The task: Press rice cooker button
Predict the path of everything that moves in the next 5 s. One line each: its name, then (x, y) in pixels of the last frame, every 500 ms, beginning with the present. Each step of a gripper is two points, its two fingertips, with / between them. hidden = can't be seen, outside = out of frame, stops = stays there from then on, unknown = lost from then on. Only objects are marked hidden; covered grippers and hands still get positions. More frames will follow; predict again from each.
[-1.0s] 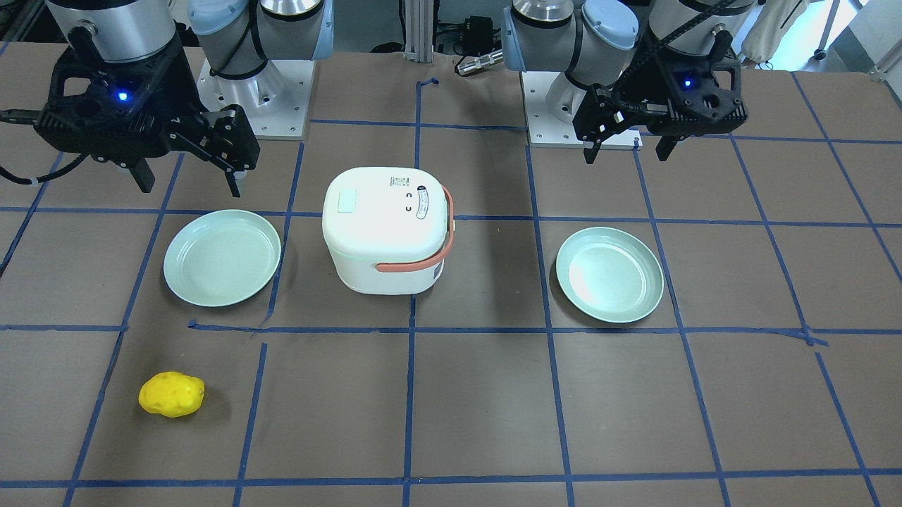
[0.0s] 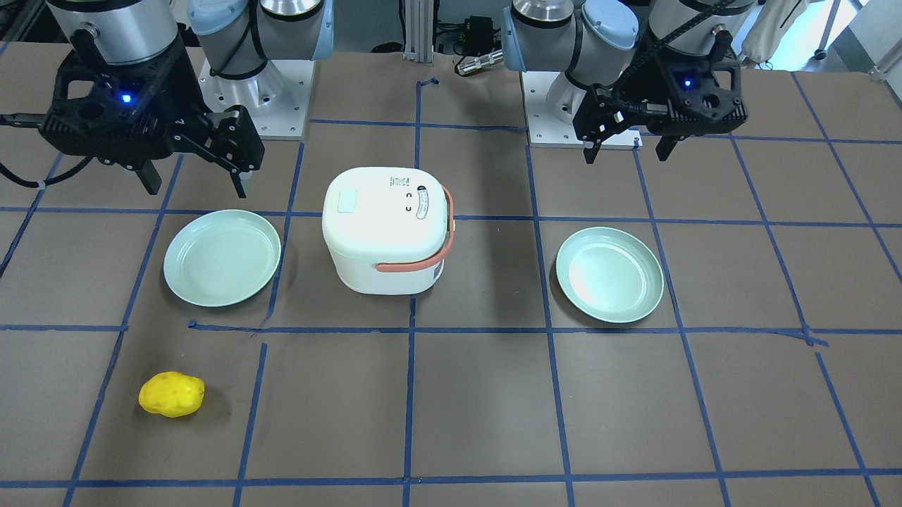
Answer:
white rice cooker lid: (385, 211) (385, 211) (385, 211) (385, 211) (385, 211) (385, 211) (385, 211) (390, 200) (397, 189) (428, 177) (437, 173)
robot's right gripper: (240, 193)/(159, 188) (258, 193)/(179, 192) (274, 192)/(200, 191) (322, 190)/(284, 190) (333, 198)/(333, 198) (341, 198)/(341, 198) (347, 201)/(347, 201) (346, 203)/(345, 203) (325, 210)/(269, 209) (227, 199)/(147, 198) (198, 206)/(115, 206)

